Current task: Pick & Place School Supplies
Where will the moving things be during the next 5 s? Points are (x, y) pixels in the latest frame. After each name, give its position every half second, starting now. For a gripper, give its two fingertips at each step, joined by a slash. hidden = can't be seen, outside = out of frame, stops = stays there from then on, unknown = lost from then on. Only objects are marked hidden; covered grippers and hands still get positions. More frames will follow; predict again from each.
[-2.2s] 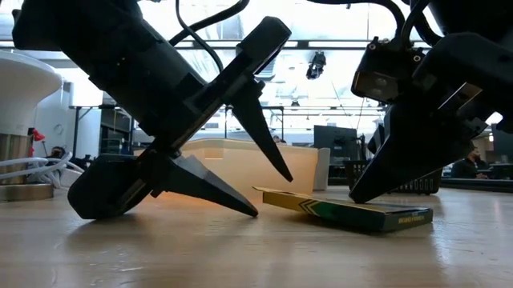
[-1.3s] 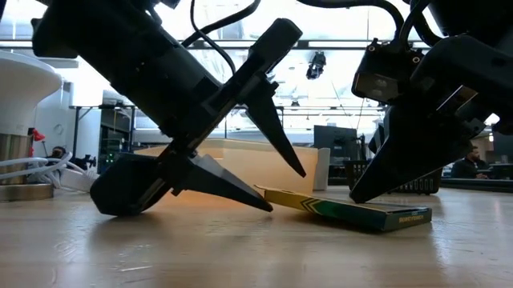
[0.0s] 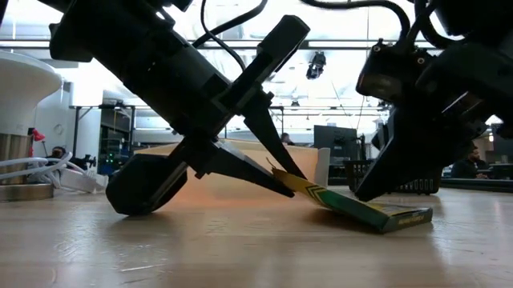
yellow and green crayon box: (350, 202) (353, 201) (331, 95) (301, 11) (251, 20) (272, 30) (291, 44) (309, 62) (327, 80) (335, 87) (336, 87)
robot's left gripper: (291, 192)/(299, 183) (296, 183)/(303, 176) (321, 86)/(325, 78) (259, 8)/(262, 2) (222, 5)/(225, 1) (240, 27)/(242, 24) (285, 46)/(286, 43) (312, 85)/(313, 83) (316, 70)/(318, 68) (315, 78)/(317, 76) (316, 78)/(317, 75)
robot's right gripper: (357, 199)/(357, 199) (364, 87)/(364, 87) (387, 61)/(387, 61) (389, 73)/(389, 73) (381, 75)/(381, 75) (373, 69)/(373, 69) (371, 66)/(371, 66) (373, 28)/(373, 28) (400, 92)/(400, 92) (435, 115)/(435, 115) (430, 132)/(430, 132)

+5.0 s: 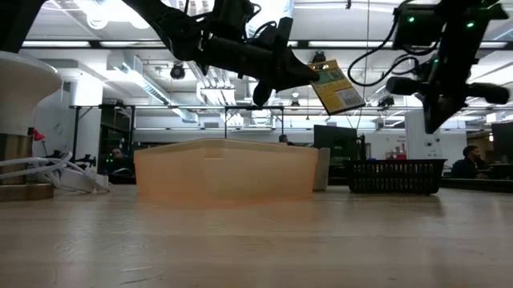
yellow and green crayon box: (336, 87) (337, 87) (338, 86) (338, 86) (345, 81) (349, 99) (354, 125) (354, 143) (349, 158) (348, 166) (349, 167)
black plastic basket: (394, 176) (395, 177) (396, 177) (398, 178) (398, 178) (398, 178) (398, 178) (393, 177) (385, 176) stops
robot's left gripper: (316, 78)/(317, 75) (316, 78)/(317, 76) (315, 79)/(317, 76) (316, 79)/(317, 77) (323, 71)/(325, 68) (326, 78)/(327, 76) (338, 116)/(339, 114) (339, 117)/(340, 115) (338, 118)/(341, 115) (337, 39)/(340, 34) (243, 32)/(247, 31)
robot's right gripper: (430, 132)/(430, 132) (404, 155)/(404, 155) (387, 180)/(387, 180) (374, 173)/(374, 173) (358, 110)/(358, 110) (368, 42)/(368, 42) (346, 53)/(346, 53) (343, 54)/(343, 54) (343, 54)/(343, 54) (343, 55)/(343, 55) (346, 61)/(346, 61)

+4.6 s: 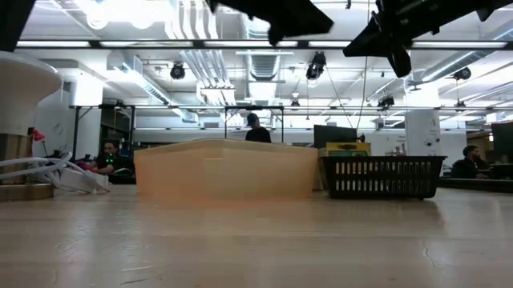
robot's left gripper: (326, 28)/(329, 23) (225, 36)/(230, 33) (198, 70)/(205, 67) (182, 83)/(186, 83) (168, 99)/(172, 100) (173, 120)/(177, 117) (179, 120)/(184, 115) (156, 145)/(162, 141) (146, 157)/(152, 154) (149, 155)/(155, 151) (168, 143)/(174, 139)
robot's right gripper: (343, 55)/(343, 55) (344, 57)/(344, 57) (313, 53)/(313, 53) (307, 75)/(307, 75) (287, 57)/(287, 57) (243, 75)/(243, 75) (234, 103)/(234, 103) (215, 113)/(215, 113) (208, 118)/(208, 118) (213, 95)/(213, 95) (217, 77)/(217, 77)

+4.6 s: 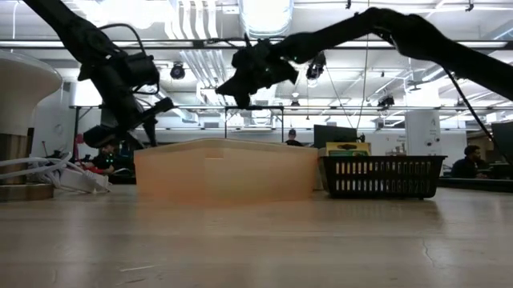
robot's left gripper: (153, 153)/(159, 149) (168, 143)/(173, 139) (168, 142)/(174, 138) (171, 138)/(176, 134) (174, 135)/(179, 131) (173, 136)/(178, 133) (160, 151)/(164, 148) (172, 153)/(173, 152) (159, 167)/(161, 168) (165, 165)/(166, 166) (172, 161)/(173, 163)
robot's right gripper: (217, 88)/(217, 88) (219, 75)/(219, 75) (258, 61)/(258, 61) (302, 48)/(302, 48) (310, 49)/(310, 49) (291, 57)/(291, 57) (298, 86)/(298, 86) (317, 93)/(317, 93) (331, 71)/(331, 71) (347, 69)/(347, 69) (347, 70)/(347, 70)

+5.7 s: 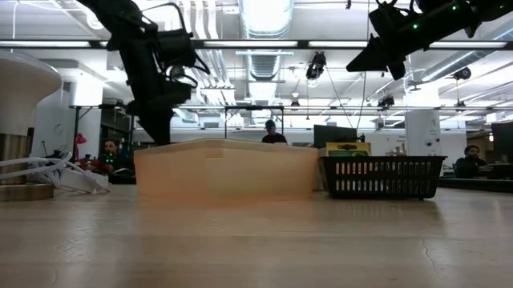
yellow and green crayon box: hidden hidden hidden hidden hidden (152, 187) (140, 187) (134, 187) stops
robot's left gripper: (166, 144)/(169, 144) (167, 137)/(172, 136) (168, 137)/(174, 135) (176, 150)/(181, 148) (171, 175)/(177, 173) (150, 181)/(157, 179) (134, 169)/(140, 167) (156, 151)/(162, 149) (182, 149)/(186, 147) (185, 150)/(189, 148) (180, 167)/(185, 165)

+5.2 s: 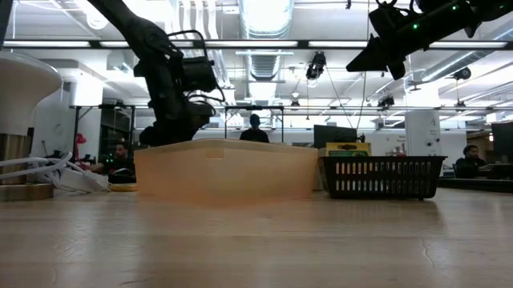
translucent orange bin: (226, 171) (231, 171) (238, 172) stops
yellow and green crayon box: (134, 187) (134, 187) (134, 187) (134, 187) (134, 187) (134, 187) (134, 187) (138, 187) (142, 193) (137, 201) (182, 209)
robot's left gripper: (186, 168)/(188, 167) (196, 165)/(197, 165) (212, 174)/(212, 174) (213, 164)/(214, 164) (179, 137)/(180, 137) (136, 162)/(147, 161) (135, 174)/(144, 175) (141, 186)/(151, 186) (150, 190)/(159, 189) (150, 192)/(163, 186) (192, 209)/(212, 195)

